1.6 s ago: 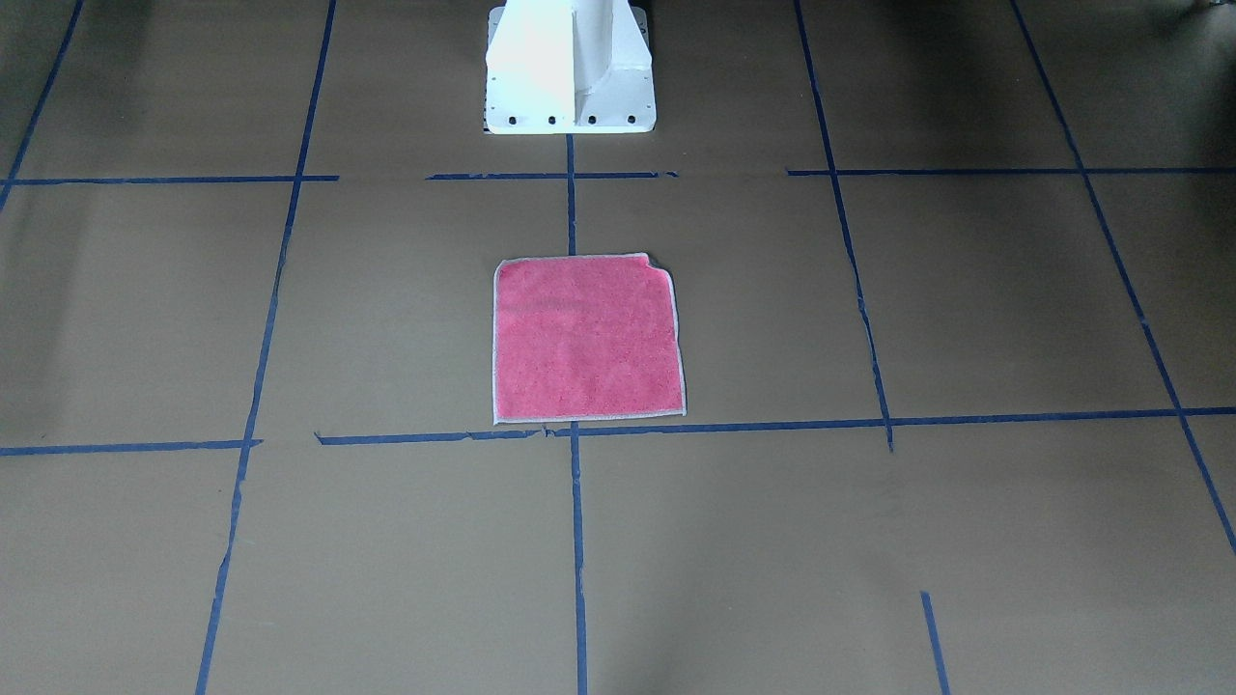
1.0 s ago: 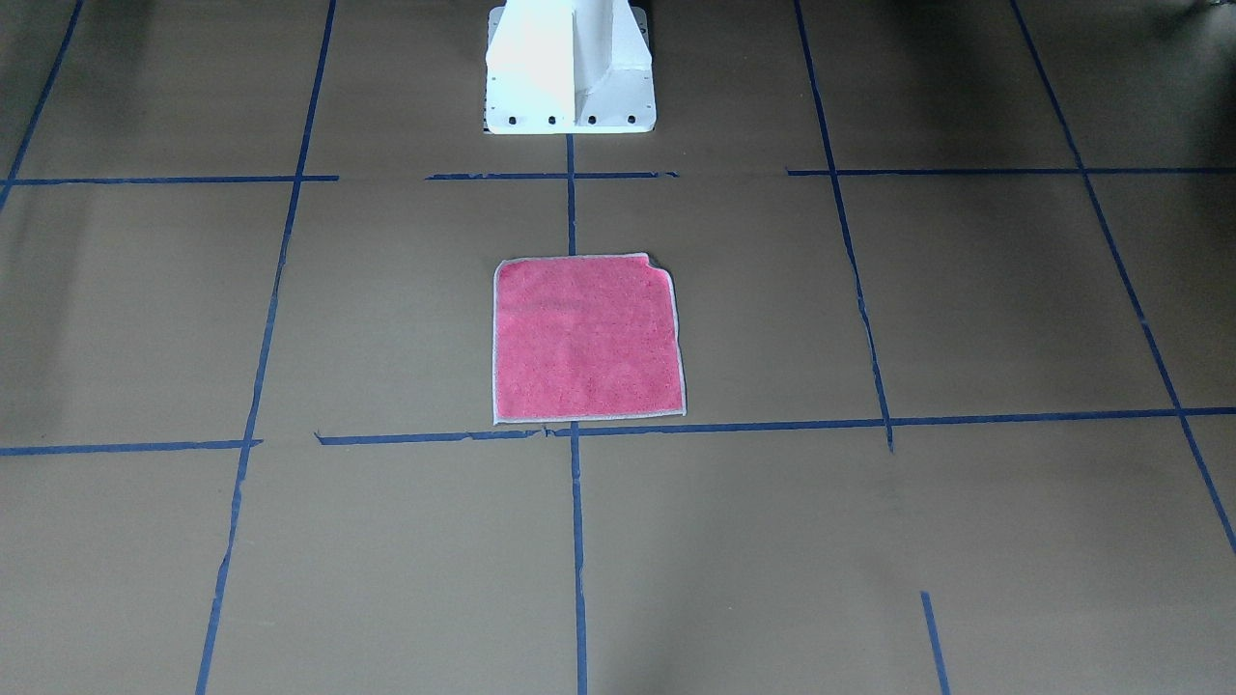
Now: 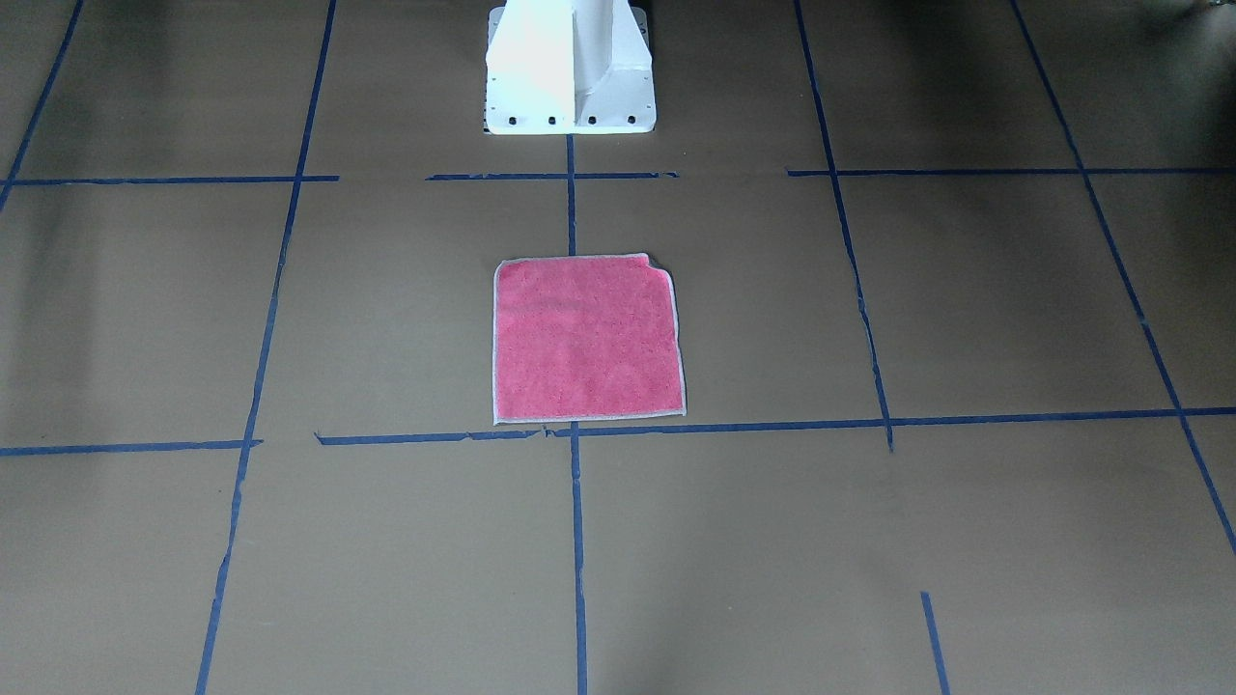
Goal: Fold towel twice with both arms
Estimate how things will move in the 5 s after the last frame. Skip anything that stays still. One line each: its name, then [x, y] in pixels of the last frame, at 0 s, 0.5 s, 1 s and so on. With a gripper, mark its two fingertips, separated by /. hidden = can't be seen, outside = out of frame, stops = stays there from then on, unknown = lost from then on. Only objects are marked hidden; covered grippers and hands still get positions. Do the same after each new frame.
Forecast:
robot's left gripper: outside [1175, 343]/[1099, 343] [989, 355]/[916, 366] [830, 311]/[765, 336] [715, 254]/[658, 286] [676, 220]/[622, 252] [674, 217]/[621, 248] [682, 223]/[629, 254] [688, 236]/[637, 267] [689, 251]/[637, 280] [688, 254]/[640, 281]
robot's right gripper: outside outside [136, 338]/[48, 337] [300, 302]/[223, 290] [394, 277]/[324, 260] [463, 250]/[399, 230] [517, 255]/[455, 233] [520, 267]/[459, 244] [519, 272]/[458, 249] [528, 282]/[468, 261] [529, 282]/[469, 261]

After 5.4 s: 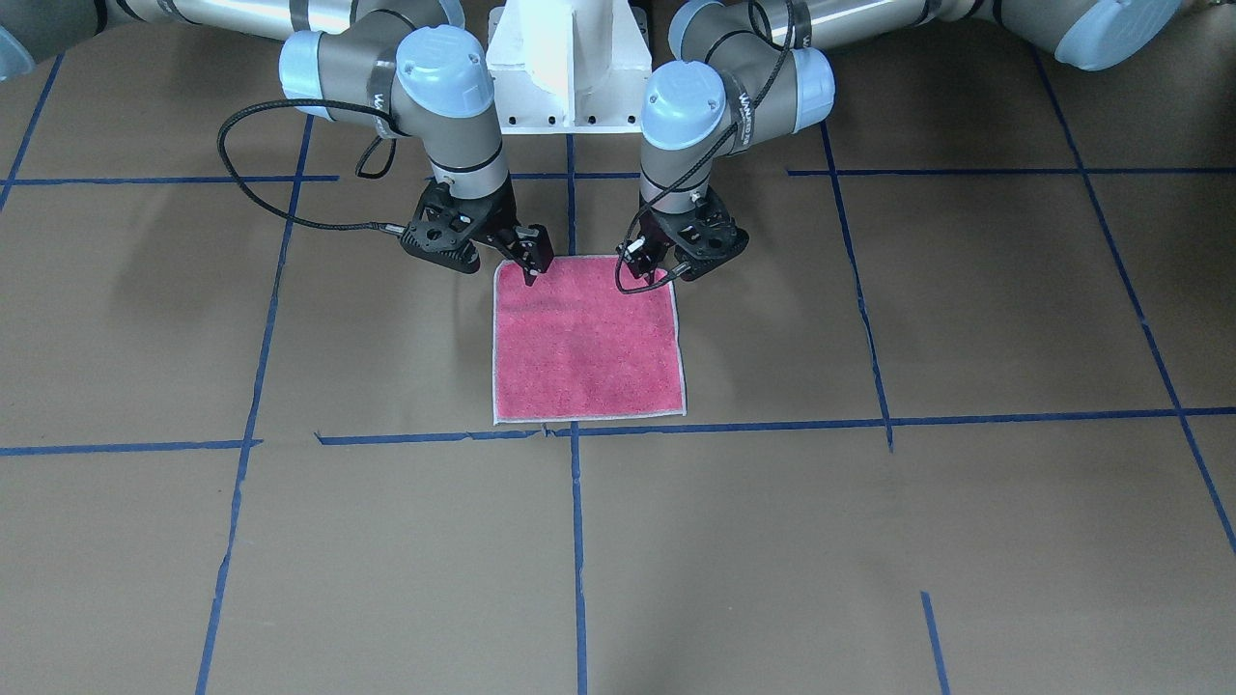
robot's right gripper: [530, 281]/[471, 261] [532, 279]/[472, 259] [533, 279]/[473, 259] [534, 277]/[475, 257] [535, 274]/[475, 255] [528, 279]/[469, 258] [528, 278]/[471, 255] [531, 275]/[475, 252] [535, 279]/[481, 257] [525, 278]/[495, 266] [514, 273]/[508, 271]

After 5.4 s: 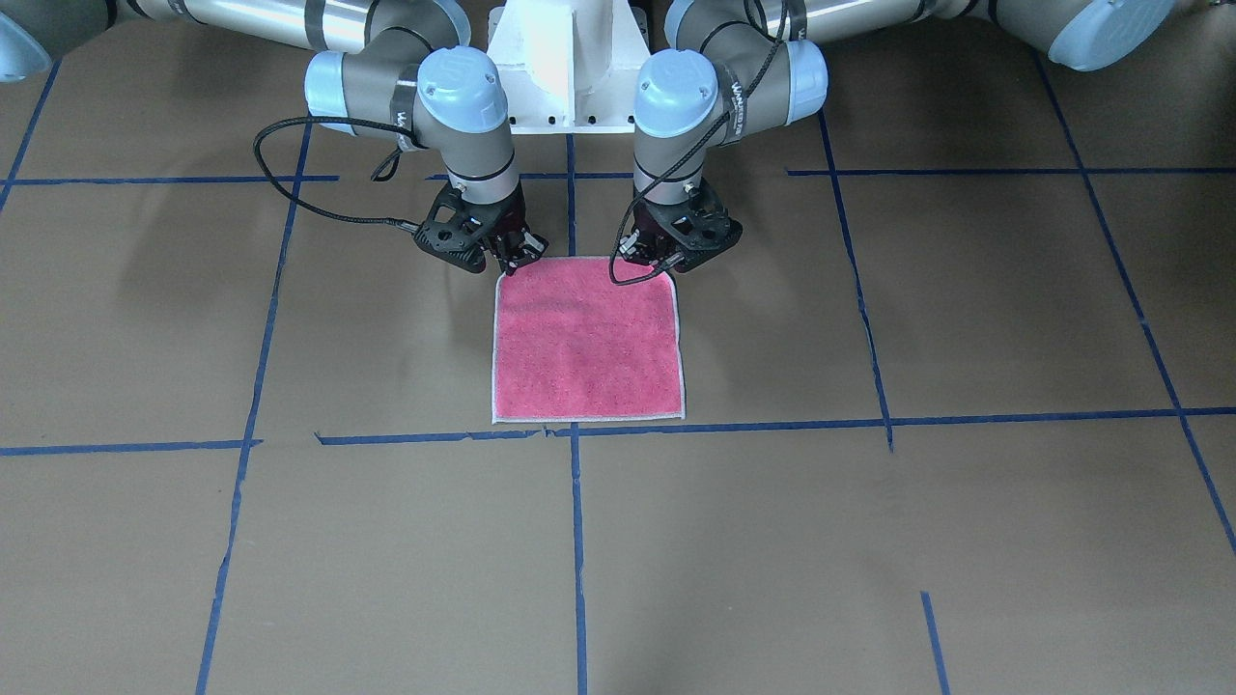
robot's left gripper: [659, 268]/[658, 268] [655, 265]/[654, 265] [657, 254]/[657, 255] [661, 232]/[660, 232] [660, 229]/[659, 230] [658, 232]/[658, 232] [655, 239]/[655, 240] [654, 244]/[653, 244] [650, 246]/[650, 246] [654, 251]/[654, 251] [671, 272]/[671, 272]

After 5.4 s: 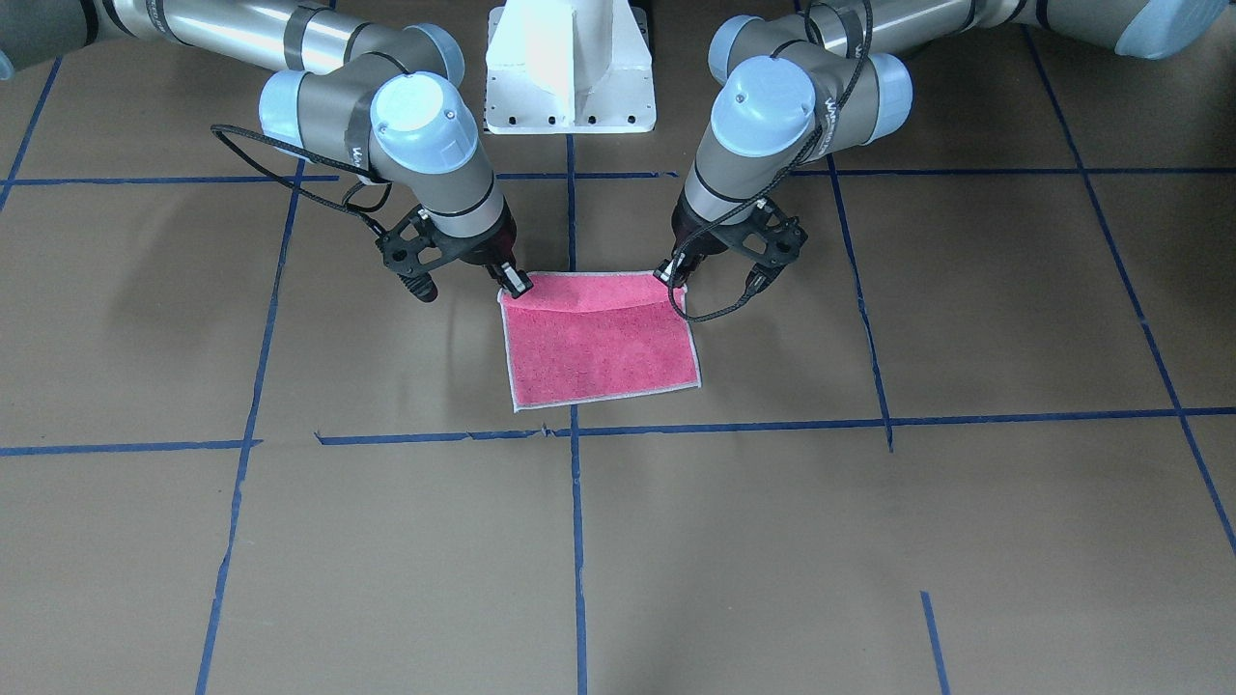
robot's left gripper: [676, 282]/[675, 282] [681, 288]/[681, 289] [680, 311]/[680, 311] [686, 320]/[685, 321] [686, 328]/[686, 328] [687, 334]/[687, 336] [696, 339]/[686, 359] [736, 348]/[703, 394] [763, 341]/[712, 367] [753, 333]/[694, 344] [730, 321]/[671, 329]
robot's right gripper: [512, 287]/[511, 287] [515, 300]/[514, 299] [521, 321]/[520, 320] [518, 338]/[517, 337] [516, 346]/[516, 345] [522, 356]/[522, 355] [527, 388]/[513, 371] [497, 441]/[451, 397] [425, 428]/[371, 393] [317, 413]/[251, 397] [126, 428]/[43, 427]

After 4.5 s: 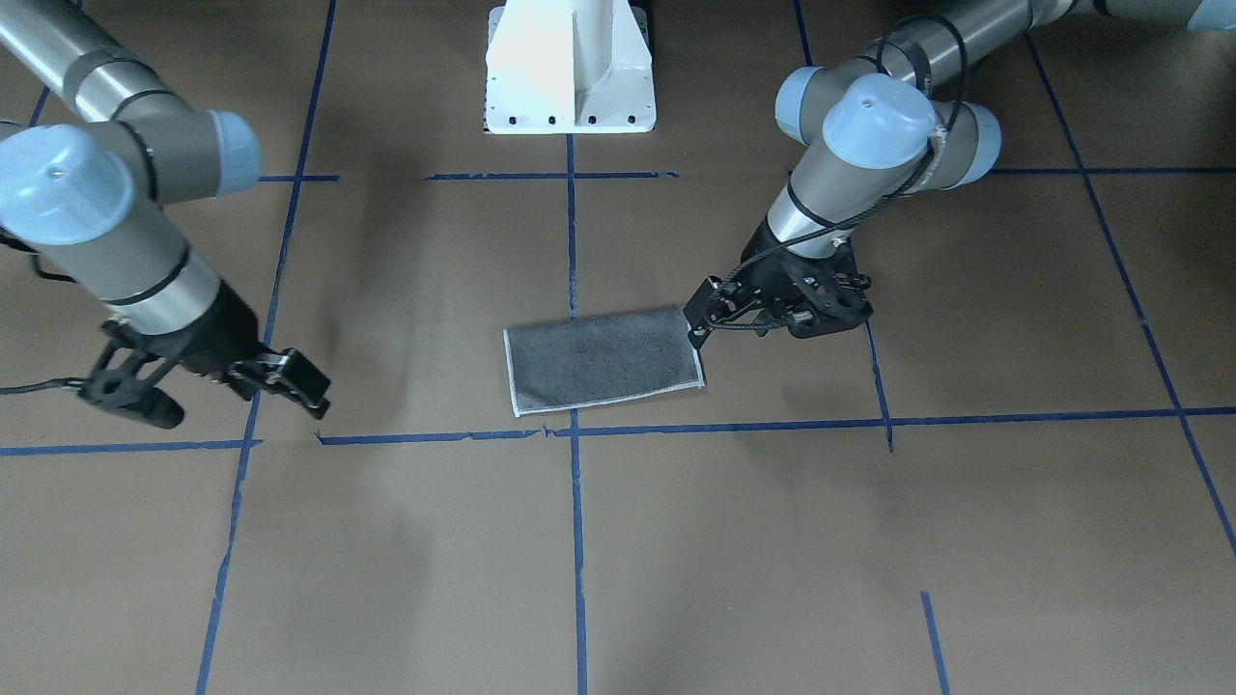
robot's left gripper: [754, 334]/[695, 345] [730, 321]/[671, 329] [728, 319]/[670, 328] [710, 314]/[669, 321] [703, 312]/[670, 318] [697, 310]/[666, 314] [691, 311]/[670, 314] [680, 312]/[680, 312] [679, 306]/[679, 306] [659, 307]/[658, 307] [607, 313]/[606, 313]
robot's right gripper: [320, 413]/[254, 396] [128, 428]/[46, 427] [50, 420]/outside [46, 418]/outside [44, 418]/outside [43, 417]/outside stops

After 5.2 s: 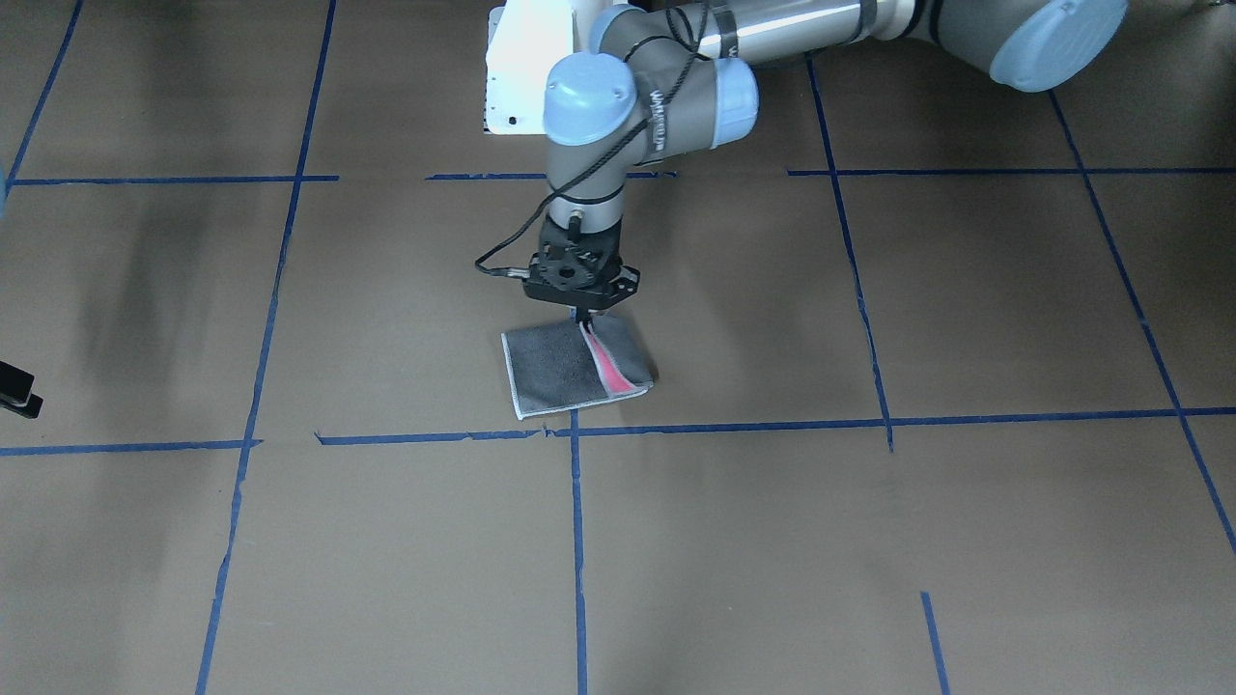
robot's left gripper: [582, 321]/[582, 321] [544, 335]/[544, 335] [515, 330]/[515, 330] [509, 333]/[500, 330] [576, 344]/[515, 321] [697, 338]/[623, 313] [921, 352]/[837, 323] [1188, 347]/[1099, 319] outside outside outside
robot's right gripper: [34, 410]/outside [26, 409]/outside [20, 408]/outside [19, 408]/outside [13, 412]/outside [0, 422]/outside outside outside outside outside outside

